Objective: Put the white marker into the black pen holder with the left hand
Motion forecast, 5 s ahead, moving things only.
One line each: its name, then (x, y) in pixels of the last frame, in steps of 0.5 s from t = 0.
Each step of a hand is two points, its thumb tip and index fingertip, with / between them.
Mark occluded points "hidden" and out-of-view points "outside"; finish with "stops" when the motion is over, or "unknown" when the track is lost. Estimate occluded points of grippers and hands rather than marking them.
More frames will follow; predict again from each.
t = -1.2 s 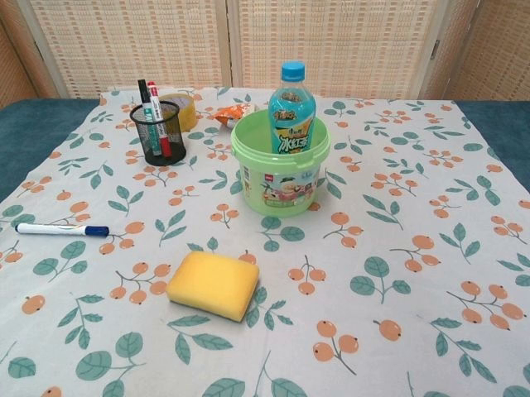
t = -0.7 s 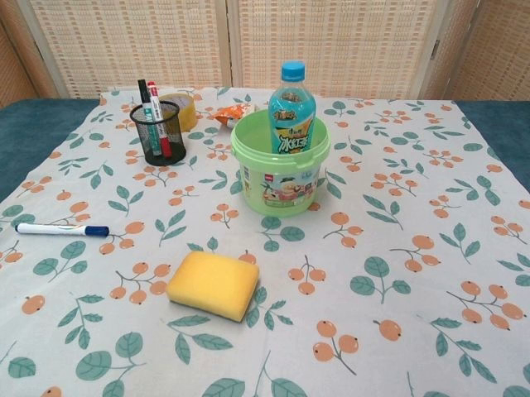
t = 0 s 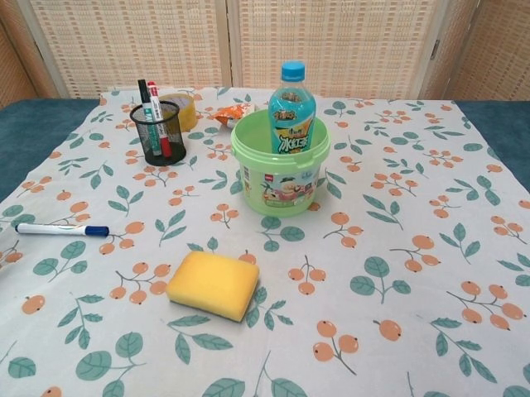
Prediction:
white marker with blue cap: (62, 230) (62, 230) (62, 230) (62, 230) (62, 231) (61, 232) (60, 232) (58, 231) (58, 202) (70, 105) (121, 69)
left robot hand: outside (75, 219)/(99, 190) (72, 216)/(88, 197) (62, 232)/(79, 212) (63, 240)/(77, 222) (67, 238)/(76, 227) (69, 239)/(77, 228) (69, 237)/(74, 227) (68, 208)/(72, 198) (74, 107)/(79, 95) (120, 65)/(124, 48)

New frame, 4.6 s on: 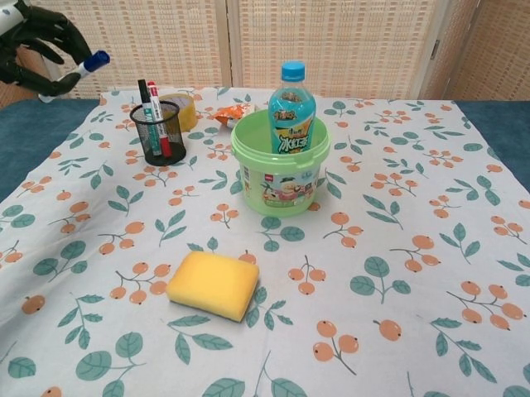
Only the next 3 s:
white marker with blue cap: (75, 76) (132, 68) (173, 65) (168, 88) (168, 113) stops
left robot hand: (78, 76)/(82, 64) (131, 62)/(135, 45) (172, 60)/(178, 43) (168, 83)/(174, 68) (164, 78)/(172, 46) (128, 36)/(110, 7) outside

